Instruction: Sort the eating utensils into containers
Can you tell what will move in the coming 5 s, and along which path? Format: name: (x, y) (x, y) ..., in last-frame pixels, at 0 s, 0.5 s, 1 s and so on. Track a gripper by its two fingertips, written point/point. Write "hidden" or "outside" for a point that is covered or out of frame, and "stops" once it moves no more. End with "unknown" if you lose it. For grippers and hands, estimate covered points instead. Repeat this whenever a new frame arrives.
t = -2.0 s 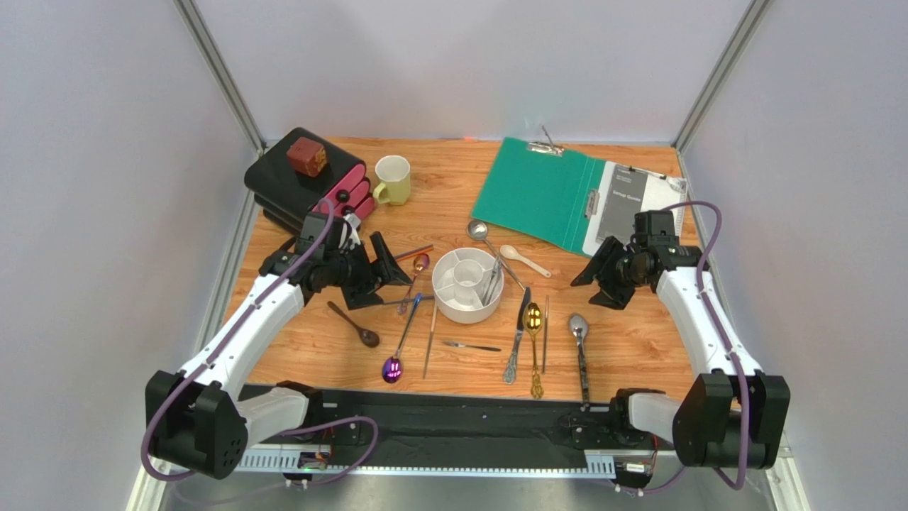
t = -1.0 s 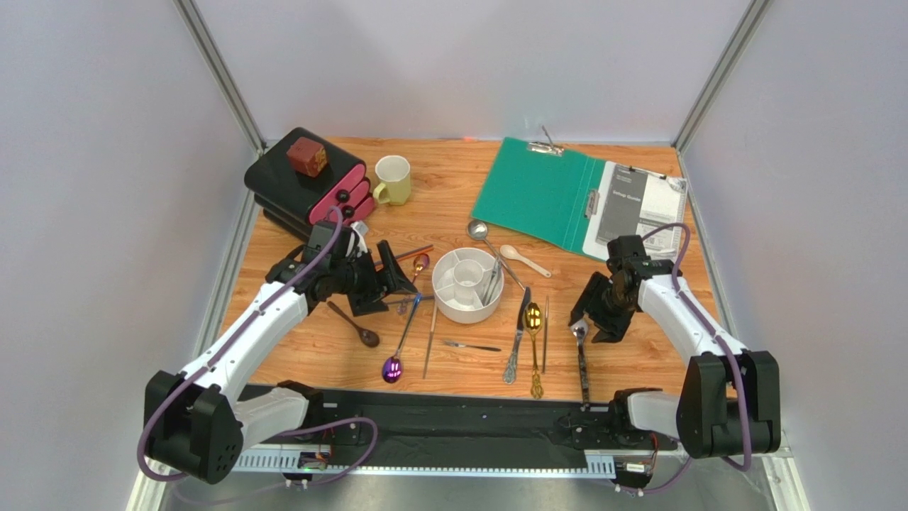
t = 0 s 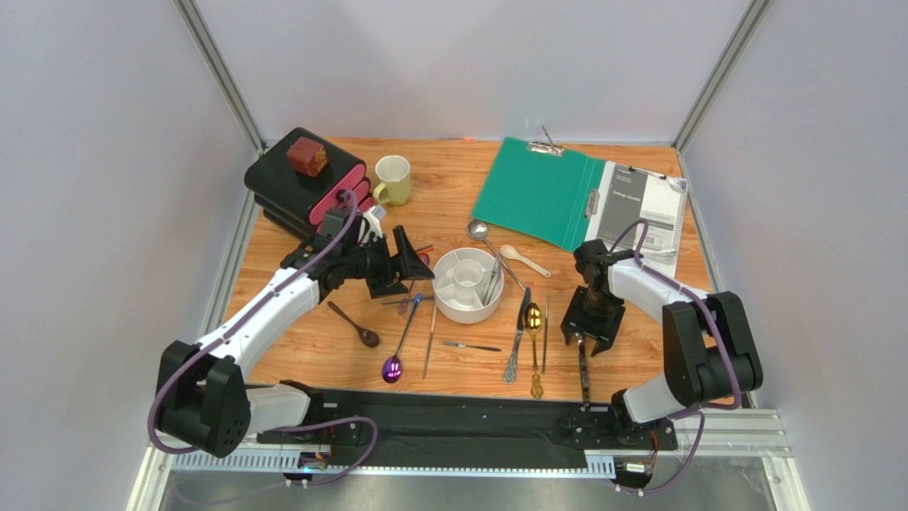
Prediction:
large silver spoon: (582, 353) (560, 347) (556, 319) (541, 260) (512, 225) (485, 222) (476, 242) (470, 257) (471, 260) (475, 261) (490, 246)
white round utensil caddy: (467, 284) (467, 284) (467, 284) (467, 284) (467, 284) (467, 286) (462, 287) (451, 292) (450, 292) (455, 291) (472, 285)
robot's left gripper: (408, 289)/(432, 276) (408, 275)/(433, 265) (412, 270)/(437, 259) (408, 275)/(434, 264) (393, 283)/(420, 271) (391, 283)/(419, 271) (391, 282)/(419, 270) (390, 282)/(418, 271) (401, 297)/(428, 284) (411, 305)/(439, 294) (428, 295)/(457, 287)
robot's right gripper: (569, 342)/(593, 353) (565, 337)/(567, 338) (564, 319)/(565, 320) (540, 242)/(541, 242) (514, 199)/(516, 199) (484, 199)/(485, 199) (480, 242)/(481, 242) (473, 249)/(474, 249) (471, 249)/(480, 248) (476, 248)/(486, 246) (512, 260)/(534, 258)

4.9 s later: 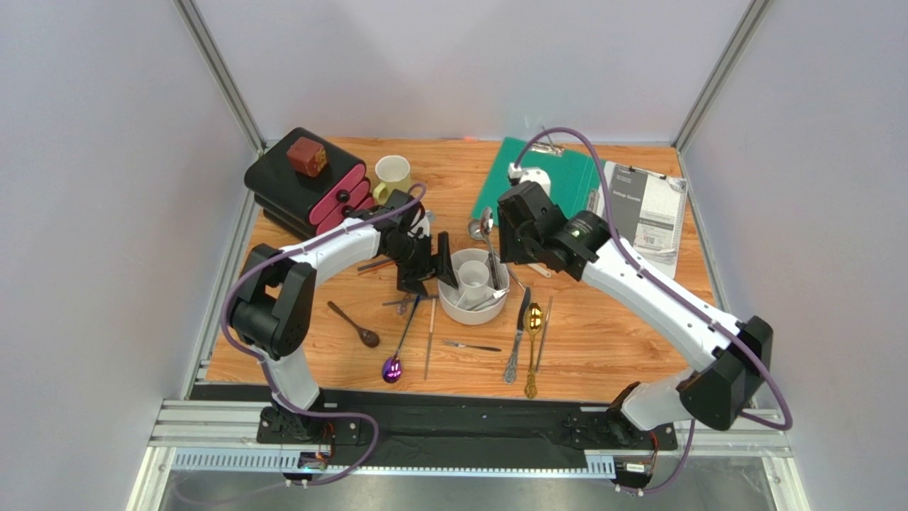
gold spoon: (533, 346) (533, 346) (533, 346) (533, 346) (533, 346) (533, 346) (533, 346) (538, 344) (543, 329) (548, 319) (549, 335)
robot's left gripper: (429, 294)/(457, 287) (414, 285)/(447, 278) (400, 296)/(432, 288) (397, 292)/(429, 285) (400, 294)/(431, 286) (400, 300)/(431, 292) stops
robot's right gripper: (506, 250)/(525, 248) (520, 302)/(542, 300) (527, 338)/(541, 336) (519, 333)/(530, 332) (534, 329)/(547, 327) (532, 342)/(545, 341) (529, 346)/(542, 344) (535, 347)/(535, 347) (544, 331)/(544, 331) (551, 329)/(551, 329) (541, 327)/(552, 326)

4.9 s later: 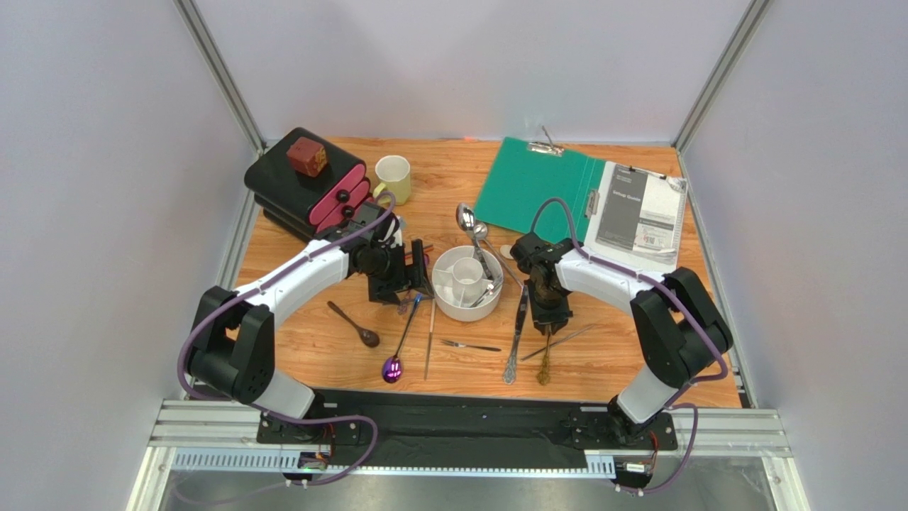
gold spoon: (549, 335) (549, 335) (549, 336) (550, 334) (543, 289) (516, 229) (488, 219) (480, 236) stops
robot's left gripper: (401, 302)/(432, 294) (400, 301)/(431, 294) (407, 295)/(438, 287) (406, 294)/(437, 287) (400, 293)/(431, 285) (402, 295)/(432, 286) (400, 296)/(431, 287) (399, 296)/(430, 288) (402, 291)/(432, 283) (405, 283)/(436, 275) (388, 286)/(420, 282)
robot's right gripper: (545, 332)/(552, 331) (539, 325)/(551, 324) (548, 332)/(560, 332) (547, 337)/(547, 337) (547, 285)/(547, 285) (517, 210)/(517, 210) (490, 209)/(490, 209) (480, 234)/(480, 234) (486, 249)/(495, 247) (486, 229)/(501, 226) (530, 215)/(550, 215)

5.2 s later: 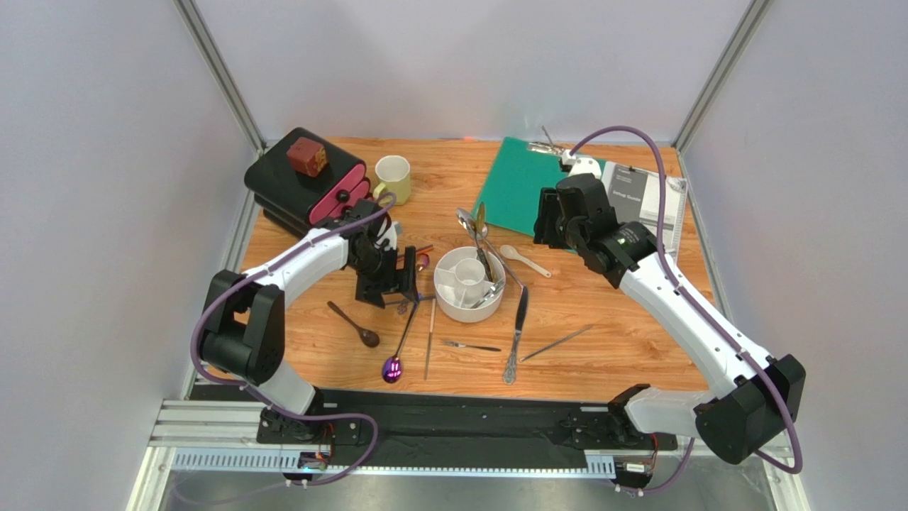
iridescent purple spoon: (402, 343) (402, 343) (402, 343) (402, 343) (401, 344) (400, 346) (389, 335) (399, 307) (439, 312) (459, 296) (469, 289)
robot's left gripper: (386, 306)/(417, 302) (381, 335)/(412, 331) (382, 341)/(412, 340) (386, 341)/(408, 342) (393, 338)/(413, 340) (403, 344)/(403, 344) (392, 331)/(392, 331) (401, 302)/(401, 302) (441, 318)/(441, 318) (462, 304)/(462, 304) (470, 299)/(470, 299)
robot's right gripper: (537, 228)/(556, 228) (541, 229)/(558, 231) (557, 226)/(574, 228) (559, 226)/(576, 229) (564, 230)/(580, 232) (574, 231)/(591, 232) (565, 248)/(582, 250) (535, 240)/(560, 239) (493, 231)/(516, 237) (482, 250)/(505, 258) (482, 261)/(501, 267)

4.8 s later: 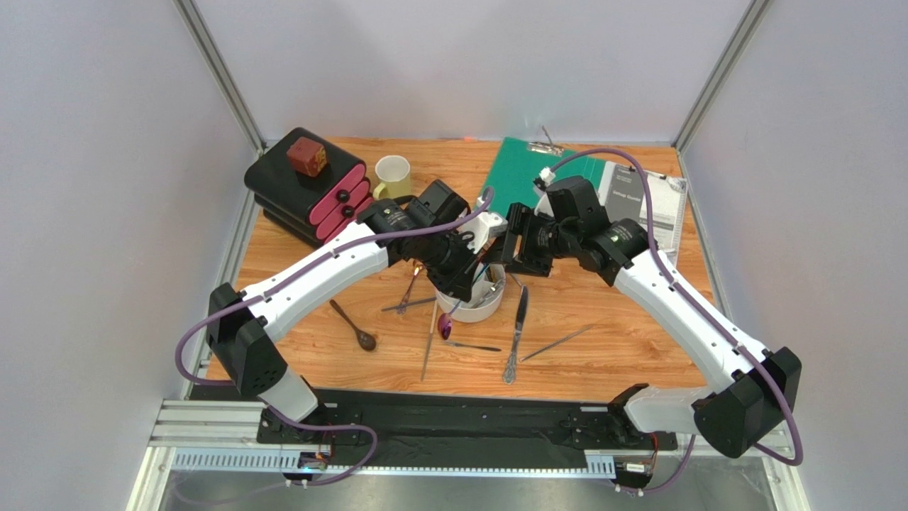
iridescent purple spoon: (465, 291) (475, 287) (506, 283) (571, 288) (573, 274) (568, 270) (559, 308) (557, 340) stops
metal chopstick: (556, 342) (556, 342) (556, 342) (556, 342) (556, 342) (556, 342) (562, 350) (586, 364) (600, 369) stops
robot's left gripper: (470, 300)/(470, 300) (478, 298)/(478, 298) (494, 282)/(495, 283) (445, 228)/(456, 234) (439, 259)/(449, 264) (442, 261)/(451, 266) (445, 263)/(455, 267) (445, 263)/(455, 268) (441, 269)/(451, 273) (439, 273)/(449, 278) (432, 286)/(442, 290)
robot's right gripper: (482, 260)/(504, 268) (485, 262)/(486, 262) (520, 255)/(520, 255) (596, 268)/(596, 268) (606, 259)/(606, 259) (601, 264)/(601, 264) (590, 293)/(595, 301) (598, 302)/(608, 314) (581, 303)/(597, 315) (584, 330)/(599, 339) (582, 353)/(582, 353)

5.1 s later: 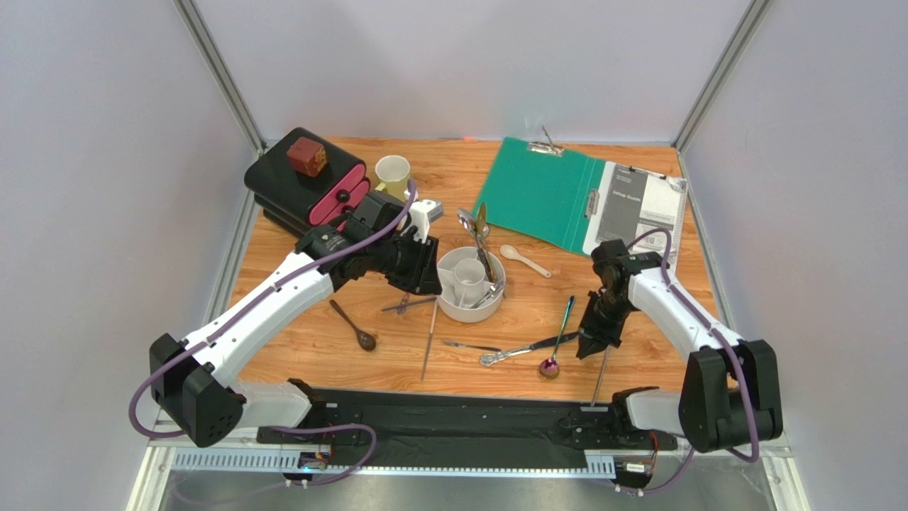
iridescent purple spoon: (558, 342) (558, 342) (553, 340) (529, 325) (520, 322) (519, 322) (519, 324) (526, 321) (544, 316) (554, 312) (555, 309)
silver table knife: (531, 348) (531, 348) (529, 348) (520, 339) (516, 336) stops
robot's left gripper: (431, 287)/(441, 291) (429, 284)/(439, 288) (426, 284)/(435, 288) (420, 285)/(430, 289) (412, 288)/(422, 291) (412, 290)/(422, 294) (411, 294)/(420, 298) (411, 294)/(420, 298) (409, 295)/(419, 299) (407, 296)/(416, 299) (402, 292)/(412, 296)
robot's right gripper: (580, 356)/(580, 356) (563, 359)/(563, 359) (551, 361)/(551, 361) (532, 340)/(532, 340) (523, 314)/(524, 315) (516, 303)/(524, 308) (517, 320)/(525, 323) (526, 323)/(529, 324) (552, 321)/(552, 321) (552, 315)/(553, 316) (555, 301)/(556, 302)

